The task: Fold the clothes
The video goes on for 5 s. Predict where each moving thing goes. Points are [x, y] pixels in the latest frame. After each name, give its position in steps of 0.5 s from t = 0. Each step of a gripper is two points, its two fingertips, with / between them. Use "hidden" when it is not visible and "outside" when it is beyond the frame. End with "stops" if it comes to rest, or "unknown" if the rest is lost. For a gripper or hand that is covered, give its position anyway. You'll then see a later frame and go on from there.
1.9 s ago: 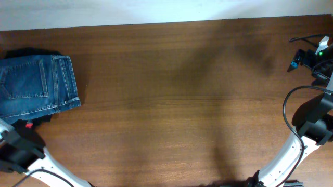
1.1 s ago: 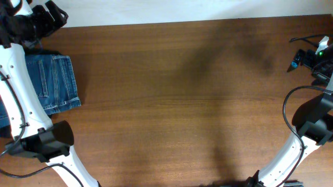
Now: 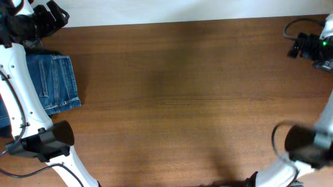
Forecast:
robot's left gripper: [46, 33]/[68, 16] [46, 33]/[68, 16] [46, 33]/[68, 16] [46, 33]/[68, 16] [46, 33]/[68, 16] [46, 33]/[68, 16] [46, 33]/[68, 16] [46, 33]/[68, 16] [47, 34]/[69, 17] [17, 33]/[48, 16] [27, 106]/[63, 90]
robot's right gripper: [287, 53]/[316, 64] [242, 86]/[280, 71] [272, 180]/[309, 156] [237, 119]/[270, 107] [224, 112]/[253, 102] [221, 114]/[248, 105] [222, 116]/[248, 109] stops

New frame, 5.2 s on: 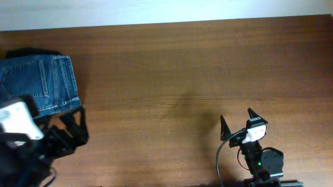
robot's left gripper: [50, 118]/[82, 106] [78, 112]/[104, 105] [82, 115]/[109, 111] [80, 118]/[109, 116] [83, 121]/[112, 120] stops

